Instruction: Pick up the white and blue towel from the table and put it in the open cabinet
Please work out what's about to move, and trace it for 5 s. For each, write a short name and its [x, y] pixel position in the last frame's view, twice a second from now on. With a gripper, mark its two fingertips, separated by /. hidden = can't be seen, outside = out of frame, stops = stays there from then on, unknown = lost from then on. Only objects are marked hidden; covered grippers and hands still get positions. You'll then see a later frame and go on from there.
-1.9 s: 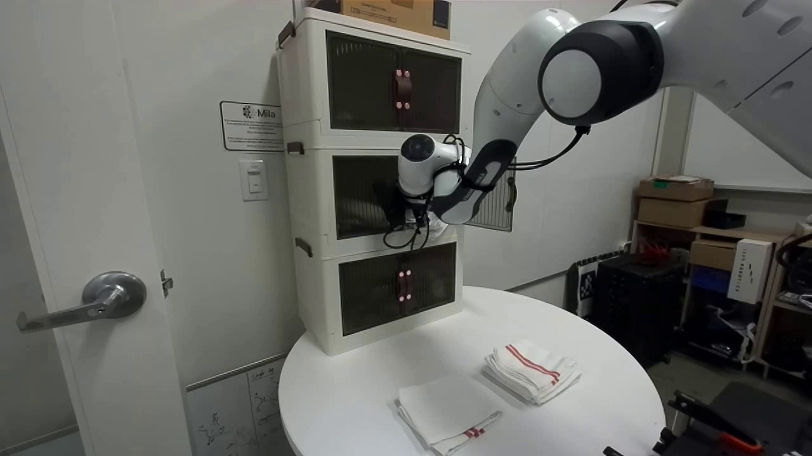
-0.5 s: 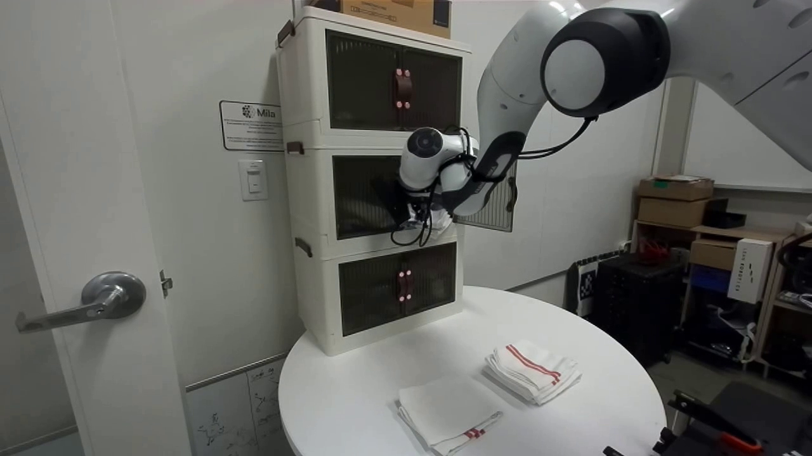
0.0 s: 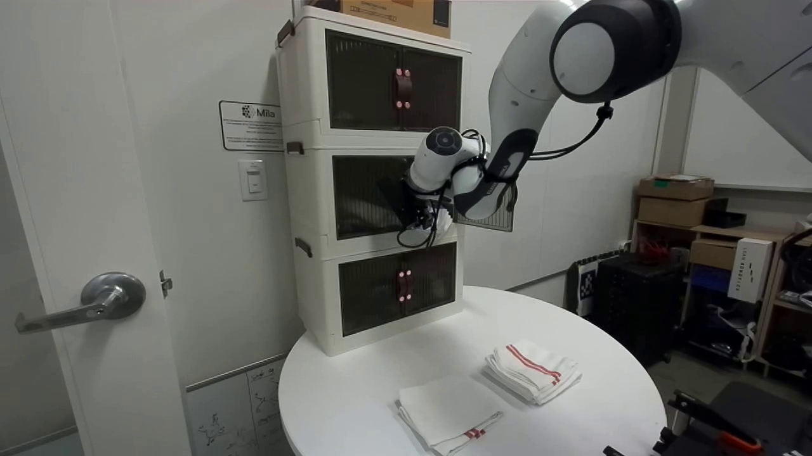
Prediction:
gripper: [416, 224]/[400, 201] [425, 229]/[409, 206] [443, 223]/[427, 200] [452, 221]/[437, 197] [450, 240]/[440, 213] [453, 233]/[442, 204] [463, 251]/[452, 223] [463, 250]/[453, 222] [440, 233]/[431, 204] [431, 216]/[424, 187] [423, 209]/[420, 190]

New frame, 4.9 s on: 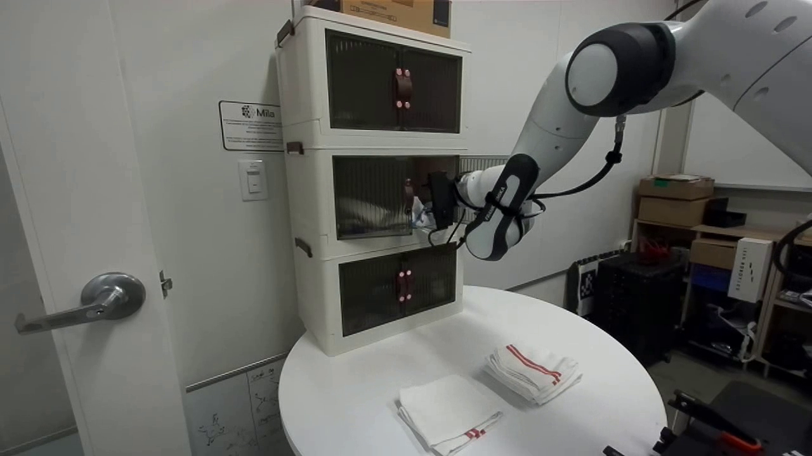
gripper: [424, 210]/[420, 189] [423, 211]/[421, 199] [419, 240]/[408, 212] [430, 257]/[415, 231] [438, 246]/[427, 220] [436, 232]/[431, 216] [433, 220]/[432, 217] [431, 204]/[431, 201] [427, 197]/[427, 195] [422, 195]/[422, 192] [421, 191]/[421, 188]

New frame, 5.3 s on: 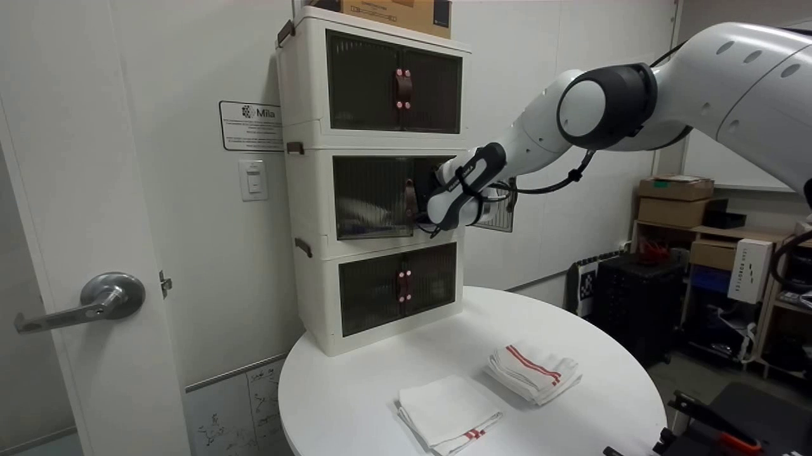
gripper: [418, 198]/[416, 188] [418, 209]/[410, 185] [425, 218]/[414, 193] [457, 206]/[441, 183] [474, 177]/[448, 160] [463, 147]/[430, 138] [433, 163]/[397, 158] [430, 186]/[394, 182] [449, 196]/[412, 193] [504, 185]/[465, 193] [552, 152]/[525, 166]

